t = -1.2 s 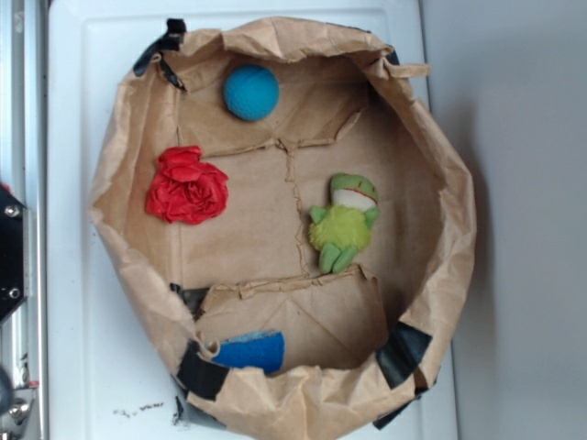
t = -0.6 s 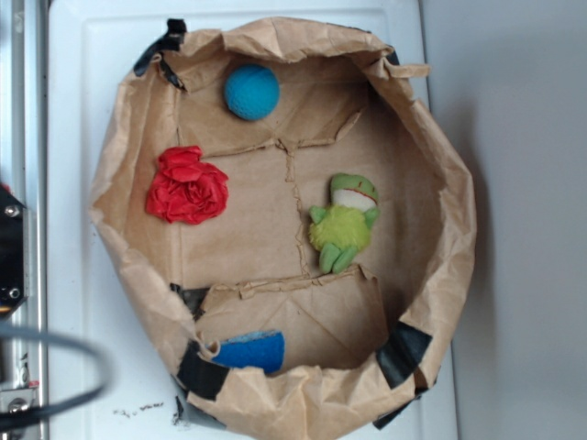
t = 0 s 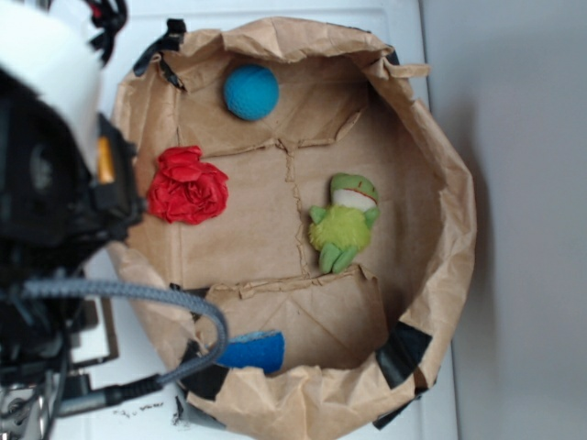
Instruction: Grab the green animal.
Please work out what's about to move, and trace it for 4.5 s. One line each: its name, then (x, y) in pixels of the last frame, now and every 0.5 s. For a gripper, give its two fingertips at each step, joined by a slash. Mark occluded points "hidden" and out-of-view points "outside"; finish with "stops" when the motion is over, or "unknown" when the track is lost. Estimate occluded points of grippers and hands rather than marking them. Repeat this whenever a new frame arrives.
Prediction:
green plush frog: (344, 222) (344, 222) (344, 222) (344, 222) (344, 222) (345, 222) (353, 224) (360, 225) (353, 229) (301, 199)
black robot gripper: (105, 156)/(87, 284) (178, 152)/(194, 281) (250, 163)/(287, 267) (280, 167)/(330, 249) (249, 159)/(305, 240) (246, 161)/(301, 236) (292, 180)/(336, 234) (338, 198)/(372, 231) (337, 203)/(370, 233) (285, 170)/(320, 198)

